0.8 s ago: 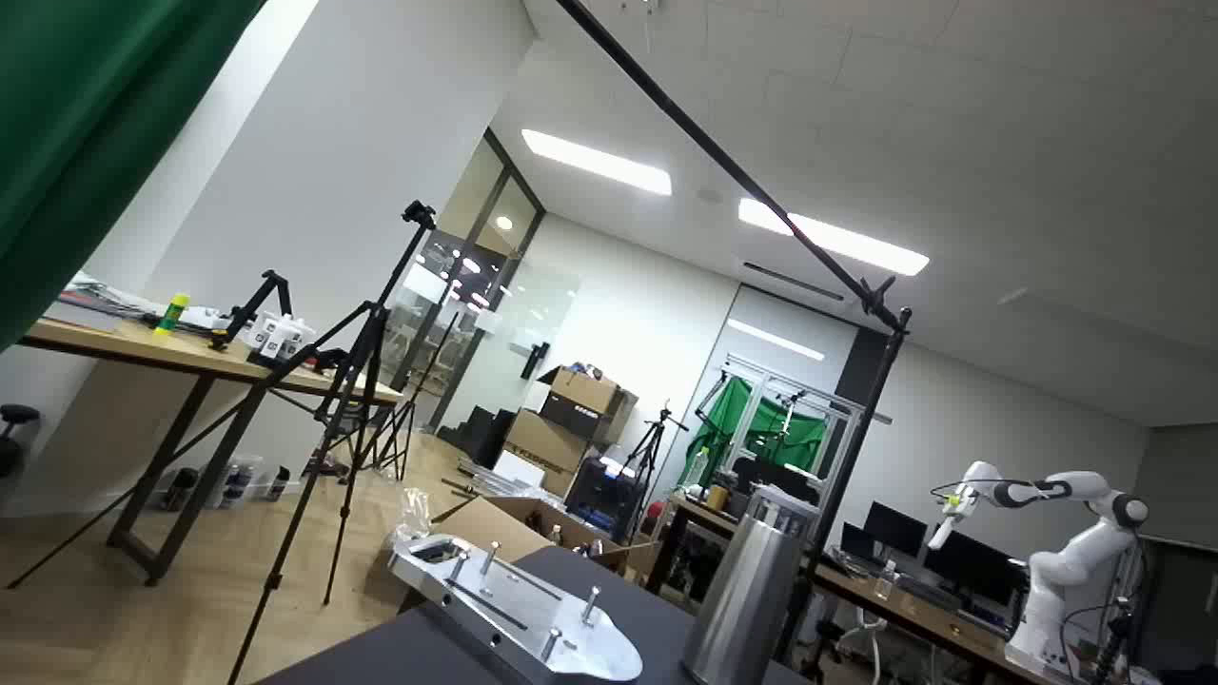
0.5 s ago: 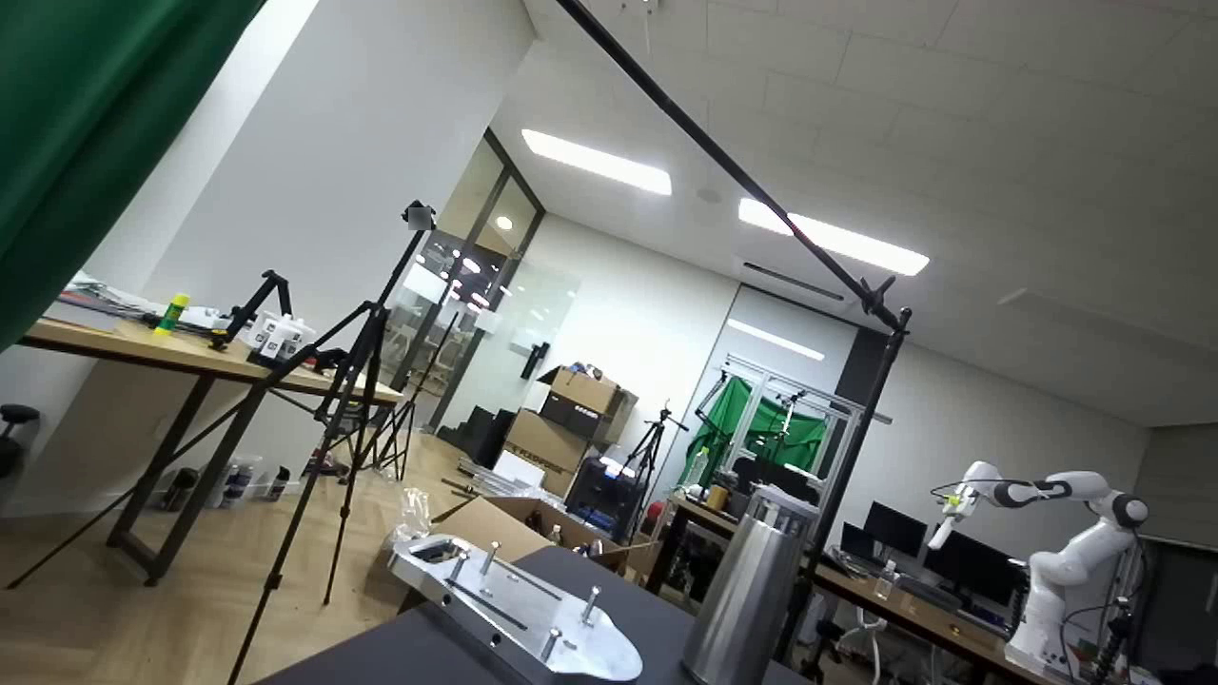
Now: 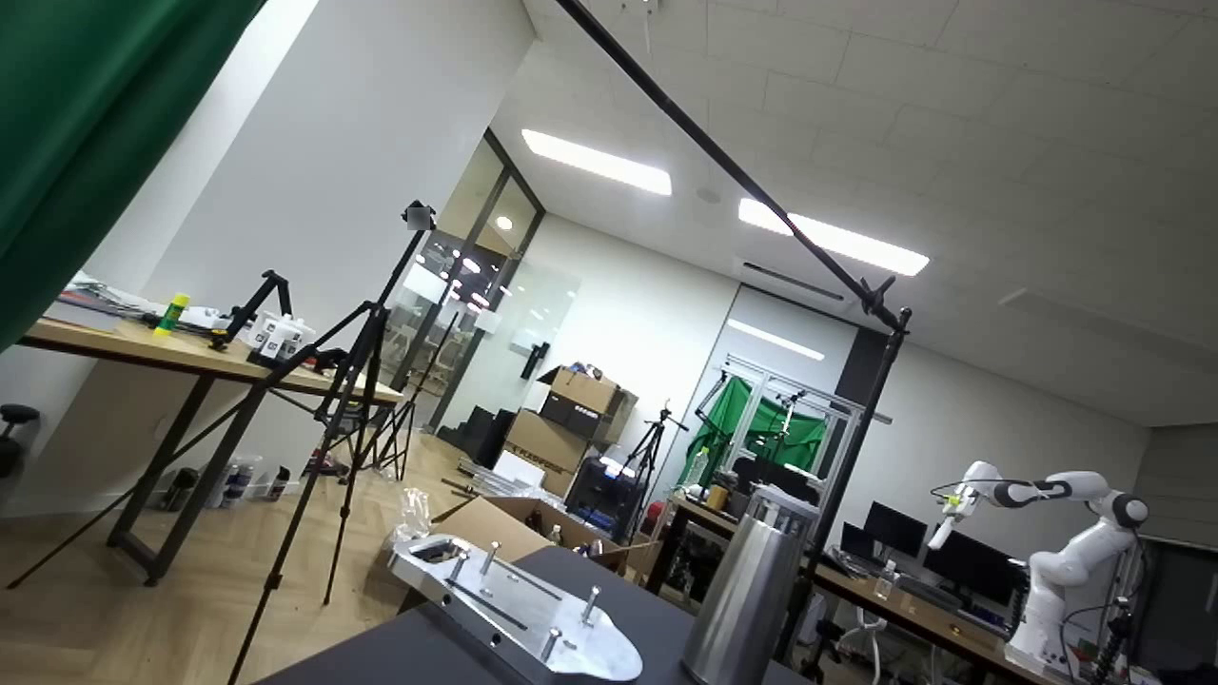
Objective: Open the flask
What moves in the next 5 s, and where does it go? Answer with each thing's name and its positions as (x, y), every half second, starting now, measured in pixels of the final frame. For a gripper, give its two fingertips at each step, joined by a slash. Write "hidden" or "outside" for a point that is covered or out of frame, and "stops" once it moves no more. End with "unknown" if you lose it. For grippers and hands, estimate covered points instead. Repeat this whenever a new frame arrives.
gripper: outside outside (1145, 445)/(1127, 438) (1069, 443)/(1068, 442) (1057, 440)/(1056, 440) (887, 419)/(886, 419) (815, 451)/(814, 451) (791, 478)/(790, 478) (776, 488)/(776, 487) stops

